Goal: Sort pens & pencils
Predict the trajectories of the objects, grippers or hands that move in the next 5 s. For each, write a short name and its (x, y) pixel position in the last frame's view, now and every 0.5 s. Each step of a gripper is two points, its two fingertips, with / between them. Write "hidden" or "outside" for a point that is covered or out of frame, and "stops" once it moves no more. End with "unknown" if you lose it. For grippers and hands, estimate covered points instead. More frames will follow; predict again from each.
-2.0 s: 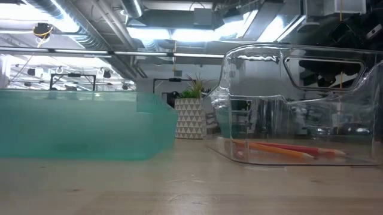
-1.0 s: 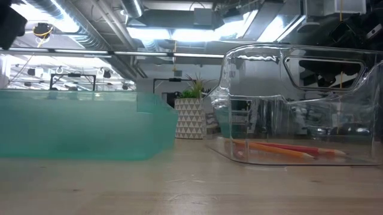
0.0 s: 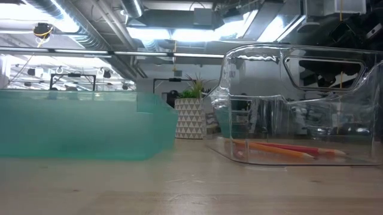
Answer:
black pen: hidden hidden hidden hidden hidden hidden hidden (25, 24) (74, 47) (110, 79) hidden
robot's left gripper: outside outside outside outside outside outside outside outside (112, 50)/(113, 49) (136, 75)/(138, 74) (128, 108)/(129, 108)

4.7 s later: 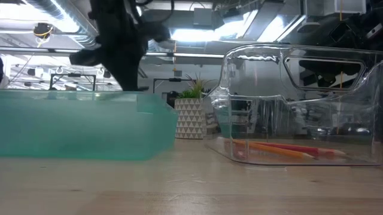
robot's left gripper: (133, 92)/(135, 91) (127, 116)/(128, 116) (125, 117)/(131, 115) (119, 58)/(126, 53) (61, 42)/(72, 29) outside outside outside outside outside outside

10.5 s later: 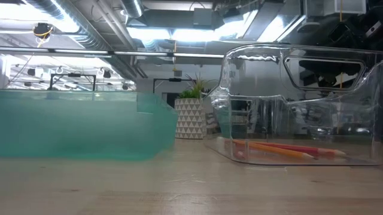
robot's left gripper: outside (22, 36)/(24, 35) (111, 75)/(112, 74) (112, 81)/(120, 78) (116, 78)/(124, 74) outside outside outside (87, 10)/(79, 1) (85, 25)/(76, 19) (87, 36)/(78, 30)
robot's right gripper: (303, 49)/(297, 57) (303, 49)/(297, 57) (303, 49)/(297, 58) (303, 49)/(297, 57) (303, 49)/(297, 57) (303, 49)/(297, 58) (303, 49)/(297, 58) (303, 49)/(297, 57) (301, 51)/(296, 59) (293, 55)/(290, 59) (294, 55)/(291, 60)

